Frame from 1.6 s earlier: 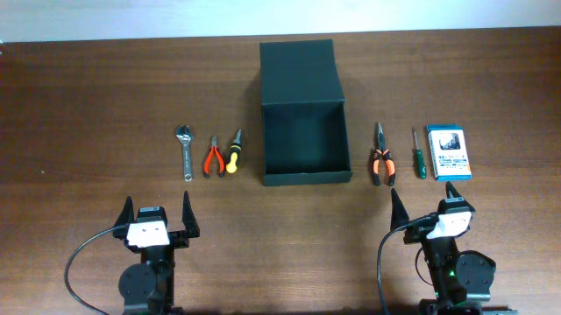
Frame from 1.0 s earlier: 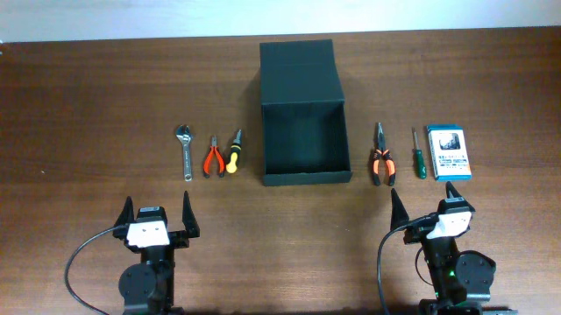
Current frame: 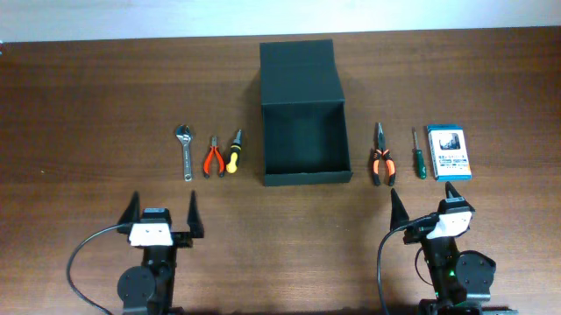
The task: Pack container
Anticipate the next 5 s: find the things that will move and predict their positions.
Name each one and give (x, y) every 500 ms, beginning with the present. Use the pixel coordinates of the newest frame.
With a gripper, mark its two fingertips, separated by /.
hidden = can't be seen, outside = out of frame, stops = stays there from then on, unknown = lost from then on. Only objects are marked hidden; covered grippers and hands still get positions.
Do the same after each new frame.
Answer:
robot's left gripper: (140, 194)/(189, 193) (150, 191)/(199, 195) (145, 133)/(195, 141) (155, 134)/(201, 141) (154, 135)/(201, 142) (155, 139)/(201, 146) (159, 142)/(203, 147) (165, 148)/(207, 152) stops
robot's right gripper: (397, 191)/(443, 184) (390, 204)/(433, 194) (410, 157)/(461, 143) (424, 133)/(473, 125) (457, 138)/(499, 143) (452, 154)/(491, 151) (444, 148)/(482, 150) (433, 145)/(472, 143) (438, 146)/(477, 144) (431, 156)/(469, 155) (435, 155)/(463, 155)

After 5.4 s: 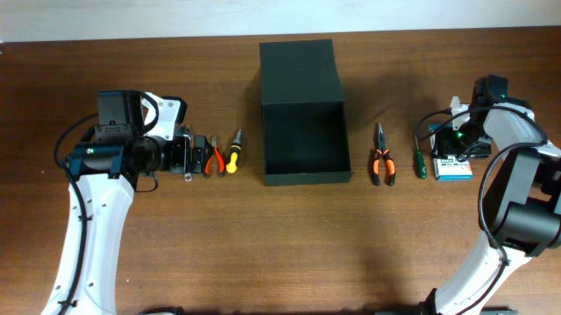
blue and white screwdriver set pack: (451, 152) (451, 152) (465, 127) (454, 113) (407, 100) (338, 106) (300, 115) (295, 122) (295, 135) (291, 149) (289, 155)
robot's right gripper: (437, 155)/(460, 155) (438, 155)/(460, 156) (452, 129)/(474, 129) (452, 113)/(473, 116) (398, 102)/(418, 101) (321, 113)/(340, 105) (285, 122)/(304, 115) (285, 119)/(305, 115) (288, 138)/(307, 136) (283, 149)/(300, 148) (283, 150)/(308, 145)

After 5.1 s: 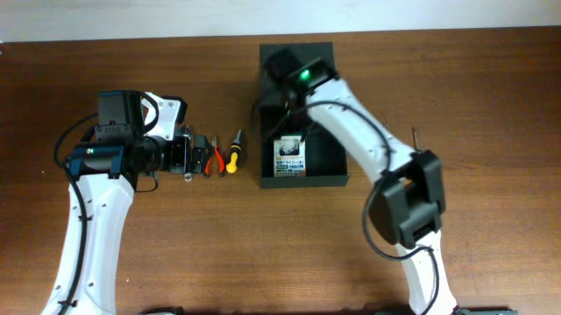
green screwdriver: (419, 156) (419, 156) (419, 156) (419, 156) (419, 156) (419, 156) (421, 156) (424, 156) (421, 152) (401, 129) (381, 106)
robot's right gripper: (279, 135)/(316, 128) (451, 51)/(499, 62) (446, 126)/(482, 138) (420, 156)/(450, 163) (416, 151)/(444, 153) (413, 160)/(438, 162) (418, 162)/(433, 162) (420, 163)/(427, 163) (422, 163)/(422, 163) (421, 169)/(421, 169) (426, 111)/(426, 111)

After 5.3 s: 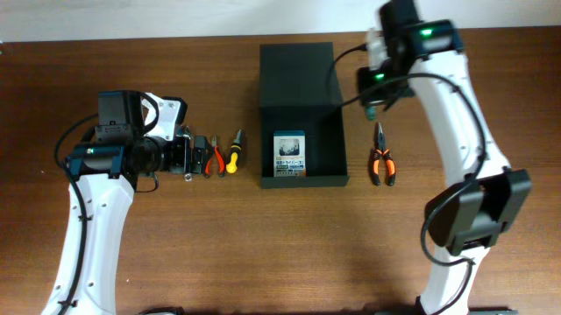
green screwdriver: (369, 93) (327, 117) (317, 143) (320, 155) stops
robot's right gripper: (374, 98)/(374, 98) (308, 123)/(309, 123) (318, 152)/(318, 152) (325, 161)/(328, 160) (317, 156)/(338, 154) (385, 95)/(409, 98) (397, 159)/(415, 160) (387, 173)/(402, 174) (392, 165)/(394, 165) (392, 165)/(392, 165) (396, 167)/(397, 167)

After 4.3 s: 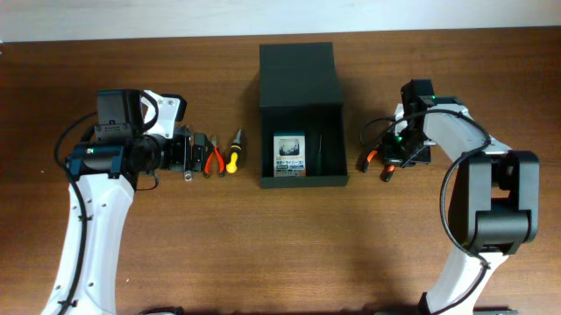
green screwdriver: (319, 157) (319, 157) (319, 157) (319, 157) hidden hidden hidden (332, 157) stops
orange and black long-nose pliers: (385, 153) (388, 155) (395, 129) (375, 97) (338, 121) (319, 146) (327, 152) stops
robot's left gripper: (168, 145)/(210, 149) (168, 145)/(210, 149) (168, 145)/(210, 149) (168, 145)/(210, 149) (168, 145)/(210, 149) (168, 145)/(210, 149) (168, 145)/(210, 149) (169, 146)/(210, 150) (188, 160)/(214, 155) (205, 160)/(231, 160) (218, 148)/(243, 152)
robot's right gripper: (392, 165)/(392, 165) (393, 167)/(394, 167) (403, 141)/(403, 141) (390, 101)/(391, 101) (334, 128)/(334, 128) (331, 157)/(331, 157) (328, 157)/(346, 150) (355, 89)/(389, 81) (447, 81)/(481, 91) (444, 82)/(478, 92) (443, 86)/(477, 96)

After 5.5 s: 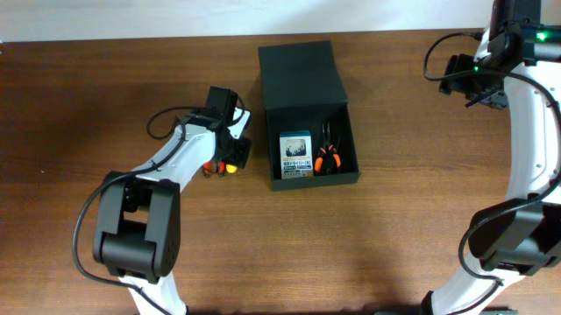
yellow and black screwdriver: (235, 152) (235, 152) (233, 151) (230, 123) (226, 143) (223, 175) (218, 181) stops
robot's left gripper: (225, 153)/(245, 158) (230, 157)/(241, 160) (234, 157)/(238, 158) (230, 128)/(235, 129) (227, 81)/(232, 82) (275, 100)/(275, 100) (243, 111)/(253, 114) (208, 159)/(234, 158) (214, 183)/(245, 181) (210, 178)/(237, 176) (215, 182)/(238, 180)

